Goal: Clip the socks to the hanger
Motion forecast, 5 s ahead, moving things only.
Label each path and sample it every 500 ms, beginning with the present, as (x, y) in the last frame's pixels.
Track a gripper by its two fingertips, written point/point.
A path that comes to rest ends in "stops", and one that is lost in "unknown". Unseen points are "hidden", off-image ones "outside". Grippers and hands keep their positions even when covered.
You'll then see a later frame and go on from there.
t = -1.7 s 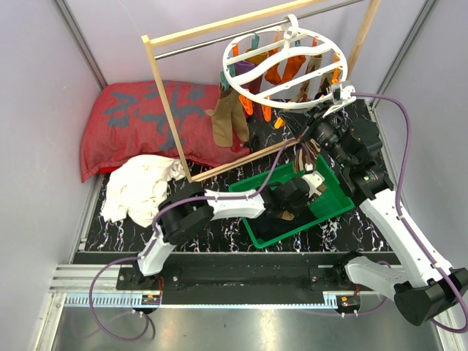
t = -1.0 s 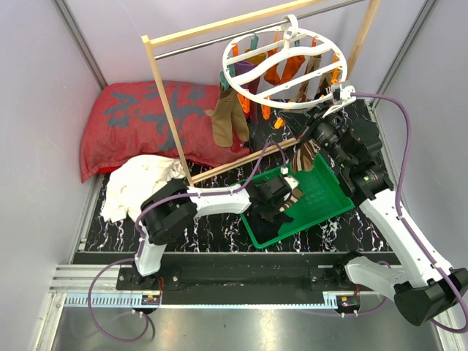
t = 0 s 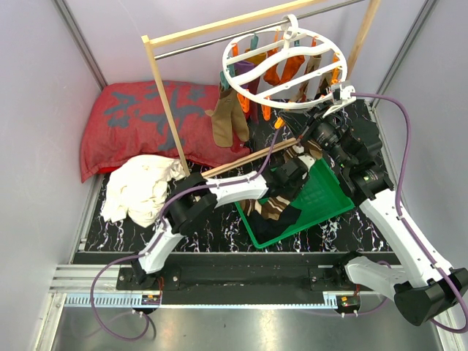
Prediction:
brown striped sock: (272, 204) (270, 205) (268, 200) (266, 182) (266, 164) (267, 156) (268, 156) (268, 156) (271, 154) (280, 149) (285, 145)
left gripper: (286, 197)/(290, 193) (281, 199)/(285, 195) (277, 188)/(280, 184) (275, 166)/(277, 163) (270, 148)/(271, 144) (268, 140)/(269, 136) (269, 141)/(270, 137) (269, 141)/(270, 137) (273, 138)/(274, 134) (280, 139)/(272, 129) (277, 135)/(268, 123)

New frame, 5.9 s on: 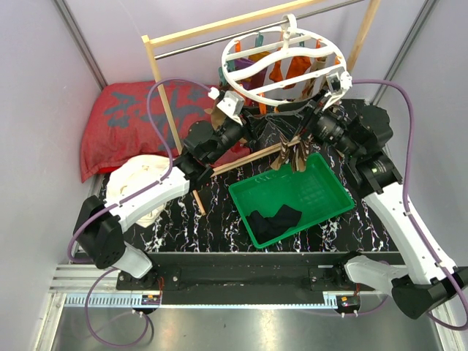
brown striped sock: (286, 142) (291, 147) (310, 137) (306, 142) (305, 139) (305, 142) (304, 139) stops
white round clip hanger: (284, 67) (287, 66) (286, 67) (286, 66) (287, 66) (288, 66) (288, 66) (289, 66) (291, 66) (293, 66) (295, 65)
left gripper: (266, 124)/(260, 111) (275, 129)/(268, 116) (285, 127)/(279, 119) (286, 128)/(280, 120) (290, 134)/(282, 123) (289, 132)/(276, 120) (293, 135)/(283, 123) (297, 134)/(289, 124) (298, 132)/(291, 123) (294, 128)/(288, 119) (291, 125)/(286, 116)
right gripper: (276, 108)/(267, 117) (271, 110)/(267, 116) (284, 111)/(285, 117) (283, 111)/(284, 116) (284, 110)/(287, 117) (287, 110)/(290, 119) (288, 110)/(292, 119) (289, 110)/(292, 118) (289, 108)/(292, 116) (287, 107)/(290, 113) (286, 106)/(288, 111)

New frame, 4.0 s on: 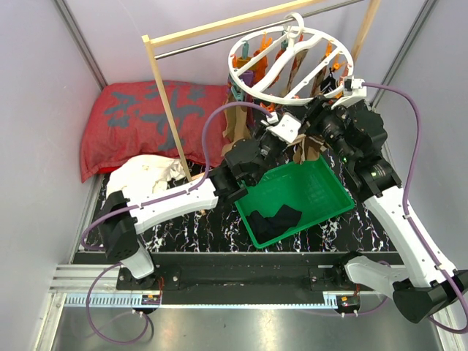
black sock: (277, 219) (277, 219) (277, 219) (277, 219) (277, 219) (277, 219) (277, 219) (273, 215) (266, 206) (267, 198) (267, 191)
black sock: (268, 227) (268, 227) (268, 227) (268, 227) (268, 227) (268, 227) (268, 227) (267, 225) (263, 220) (264, 218) (265, 216)
left gripper: (298, 132)/(290, 123) (294, 128)/(288, 119) (291, 125)/(286, 116) (280, 146)/(281, 133) (263, 179)/(272, 161) (267, 205)/(281, 187) (288, 224)/(303, 210) (282, 214)/(288, 209) (272, 195)/(276, 191) (271, 183)/(275, 179) (272, 174)/(274, 170)

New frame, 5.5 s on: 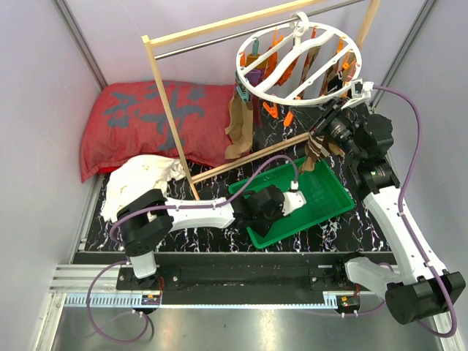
black sock: (265, 211) (270, 213) (275, 213) (274, 212) (269, 199) (267, 173) (272, 158) (277, 151) (278, 147) (278, 147) (282, 148)
left gripper: (269, 221)/(276, 216) (275, 226)/(289, 220) (281, 225)/(293, 215) (278, 224)/(285, 218) (278, 196)/(281, 192) (274, 161)/(275, 157) (276, 139)/(277, 135) (281, 132)/(281, 128) (282, 129)/(282, 126) (283, 129)/(283, 125) (288, 131)/(287, 127)

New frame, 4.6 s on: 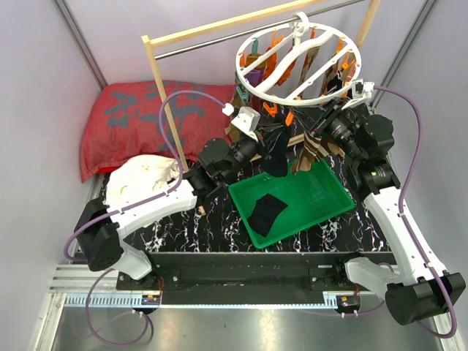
brown striped sock: (310, 142) (308, 139) (308, 139) (308, 138) (311, 139) (316, 136) (327, 134) (327, 132) (327, 131) (325, 133) (321, 136)
black sock: (277, 148) (283, 148) (286, 146) (286, 142) (289, 143) (293, 143) (307, 141) (304, 138) stops
left gripper: (283, 129)/(283, 125) (290, 131)/(288, 127) (282, 131)/(267, 118) (277, 122)/(259, 106) (278, 116)/(264, 105) (281, 120)/(273, 110) (286, 124)/(281, 115) (293, 124)/(288, 114) (295, 122)/(291, 114) (292, 138)/(291, 128) (277, 194)/(286, 176)
right gripper: (290, 108)/(295, 114) (289, 109)/(292, 114) (289, 110)/(292, 115) (294, 109)/(291, 116) (304, 112)/(290, 121) (298, 111)/(285, 121) (292, 112)/(283, 120) (294, 112)/(288, 118) (294, 110)/(293, 116) stops

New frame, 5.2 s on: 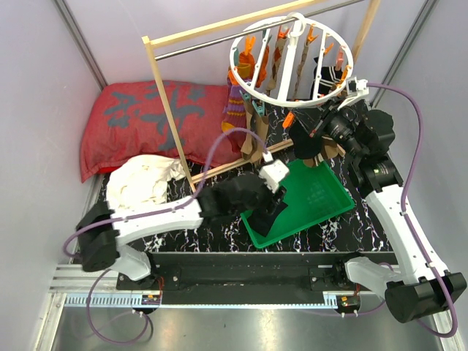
black sock: (267, 214) (267, 215) (266, 216) (266, 218) (266, 219) (265, 219) (265, 216) (269, 205) (270, 185) (271, 168) (277, 157)
left gripper: (272, 211)/(284, 191) (272, 216)/(283, 202) (272, 221)/(282, 214) (270, 223)/(278, 218) (268, 225)/(274, 220) (277, 220)/(282, 216) (279, 215)/(284, 211) (278, 196)/(282, 192) (278, 165)/(280, 161) (283, 144)/(284, 140) (288, 134)/(289, 131)

